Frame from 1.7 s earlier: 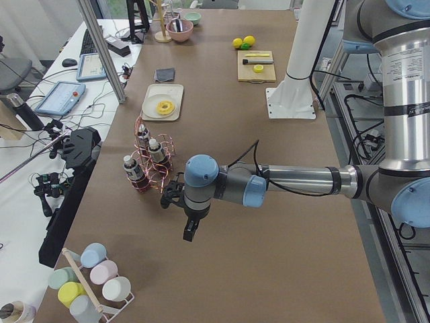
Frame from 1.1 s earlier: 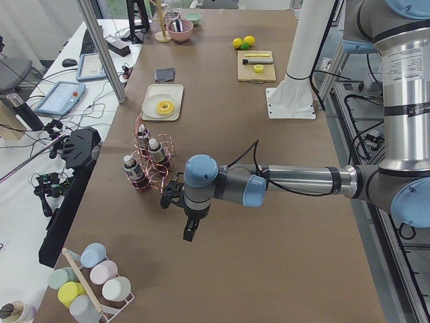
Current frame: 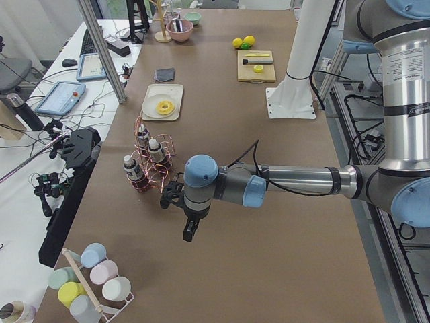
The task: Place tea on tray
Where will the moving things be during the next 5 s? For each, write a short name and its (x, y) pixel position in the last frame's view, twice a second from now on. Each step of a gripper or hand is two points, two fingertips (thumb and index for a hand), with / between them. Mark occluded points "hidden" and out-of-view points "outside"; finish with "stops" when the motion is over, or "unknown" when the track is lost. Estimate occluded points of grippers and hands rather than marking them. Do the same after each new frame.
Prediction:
robot's left gripper: (190, 237)/(199, 214) (190, 237)/(199, 214) (188, 231)/(197, 208) (180, 219)/(191, 198) (168, 184)/(180, 165) (172, 151)/(182, 133) (171, 140)/(177, 123) (161, 142)/(167, 127) (156, 145)/(161, 131) (151, 146)/(157, 132) (149, 150)/(154, 137)

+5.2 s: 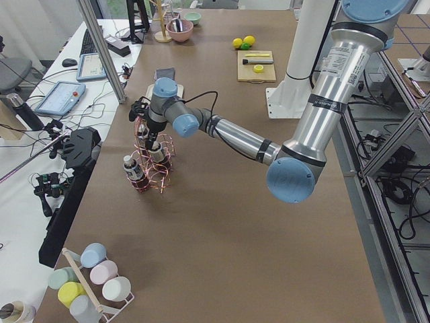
tea bottle with white cap: (159, 155) (159, 155) (156, 151) (153, 147) (149, 142) (157, 125) (175, 110) (191, 96) (205, 87) (211, 89) (215, 91)
robot's left gripper: (149, 149)/(154, 136) (151, 150)/(157, 137) (152, 149)/(156, 141) (151, 145)/(153, 140) (141, 127)/(144, 121) (151, 107)/(153, 102) (170, 94)/(172, 89) (189, 77)/(190, 72) (204, 73)/(205, 69) (213, 77)/(213, 73) (216, 79)/(216, 76)

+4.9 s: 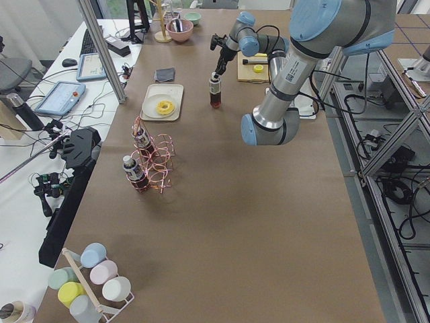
robot's left gripper: (215, 78)/(216, 75) (217, 80)/(217, 75) (216, 79)/(219, 69) (201, 92)/(207, 83) (194, 115)/(199, 105) (193, 154)/(194, 143) (205, 206)/(198, 189) (215, 240)/(212, 217) (217, 245)/(213, 221) stops
robot's right gripper: (214, 4)/outside (214, 4)/outside (212, 3)/outside (208, 2)/outside (203, 8)/(203, 4) (200, 31)/(200, 26) (211, 54)/(209, 47) (219, 64)/(217, 56) (222, 77)/(219, 68) (218, 83)/(216, 73) (215, 82)/(213, 72)

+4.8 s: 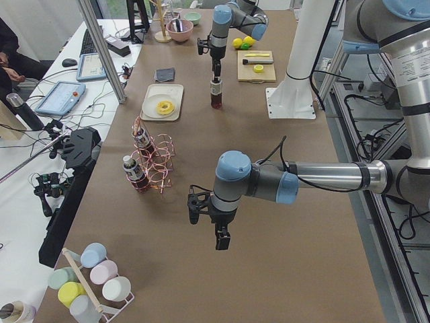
tea bottle with white cap: (216, 92) (216, 92) (216, 92) (210, 86) (203, 81) (188, 77) (170, 74) (163, 74) (161, 76) stops
person's hand: (20, 76)/(24, 80) (15, 60)/(18, 64) (10, 45)/(13, 49) (24, 50)/(27, 53) (41, 57)/(44, 60) (45, 60)/(48, 63) (44, 61)/(47, 64) outside outside outside outside
robot's left gripper: (218, 248)/(215, 224) (218, 247)/(214, 223) (217, 246)/(213, 221) (216, 245)/(213, 221) (214, 244)/(211, 220) (207, 239)/(204, 215) (201, 235)/(198, 212) (197, 233)/(195, 209) (194, 231)/(193, 207) (192, 228)/(190, 205) (190, 226)/(188, 204)
robot's right gripper: (216, 82)/(214, 73) (215, 82)/(214, 73) (215, 82)/(215, 76) (216, 80)/(216, 77) (205, 70)/(205, 67) (180, 59)/(180, 56) (162, 59)/(162, 56) (156, 61)/(157, 58) (155, 64)/(155, 61) (157, 67)/(158, 63) (157, 63)/(159, 56)

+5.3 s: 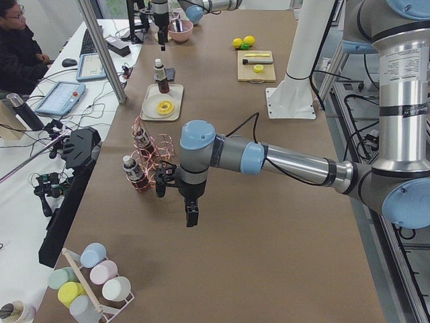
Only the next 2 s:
robot's left gripper: (190, 226)/(188, 203) (192, 223)/(190, 200) (199, 228)/(195, 204) (206, 232)/(202, 207) (205, 230)/(202, 206)
robot's right gripper: (163, 52)/(166, 45) (189, 32)/(189, 24) (205, 18)/(202, 11) (208, 10)/(206, 3) (210, 7)/(208, 1)

